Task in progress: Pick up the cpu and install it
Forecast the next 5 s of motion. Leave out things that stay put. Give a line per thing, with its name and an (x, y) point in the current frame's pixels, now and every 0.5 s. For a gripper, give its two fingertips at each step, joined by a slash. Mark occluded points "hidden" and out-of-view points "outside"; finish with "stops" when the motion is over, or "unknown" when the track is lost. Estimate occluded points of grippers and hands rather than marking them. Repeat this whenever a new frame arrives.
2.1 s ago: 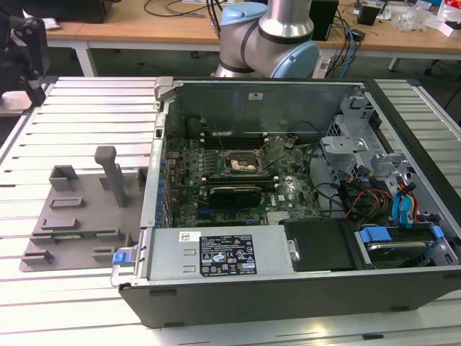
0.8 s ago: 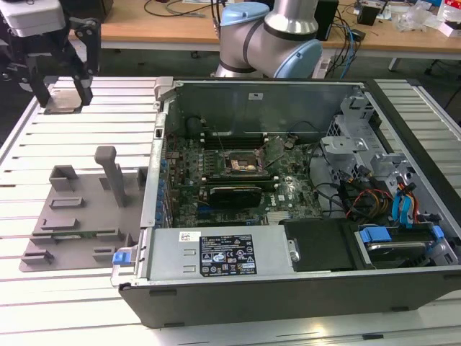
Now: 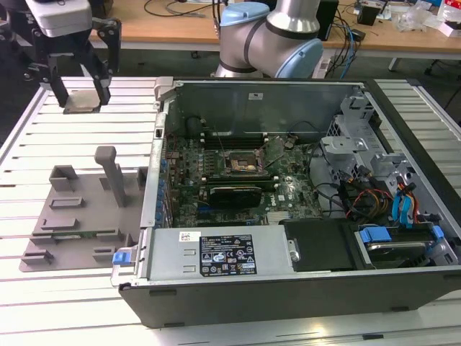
silver square cpu: (82, 102) (105, 101) (128, 100) (150, 100) (171, 100) (193, 100) (215, 100) (235, 100) (247, 100) (258, 101) (270, 101)
gripper: (114, 121)/(83, 123) (135, 120)/(104, 122) (151, 119)/(120, 121) (170, 118)/(140, 120) (184, 118)/(155, 121) (207, 115)/(179, 118) (227, 113)/(200, 116) (246, 113)/(220, 115) (259, 112)/(233, 114) (270, 112)/(244, 114) (279, 112)/(254, 114)

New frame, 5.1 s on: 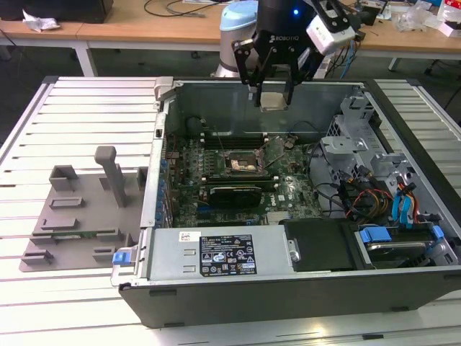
silver square cpu: (273, 102) (280, 104) (285, 105) (286, 107) (282, 109) (279, 112) (277, 116) (276, 119) (275, 121) (274, 124) (273, 126)
gripper: (282, 112)/(257, 114) (288, 114)/(264, 116) (294, 115)/(270, 117) (295, 116)/(271, 118) (291, 117)/(267, 119) (288, 121)/(264, 123) (285, 124)/(262, 126) (283, 128)/(260, 130) (282, 131)/(260, 133) stops

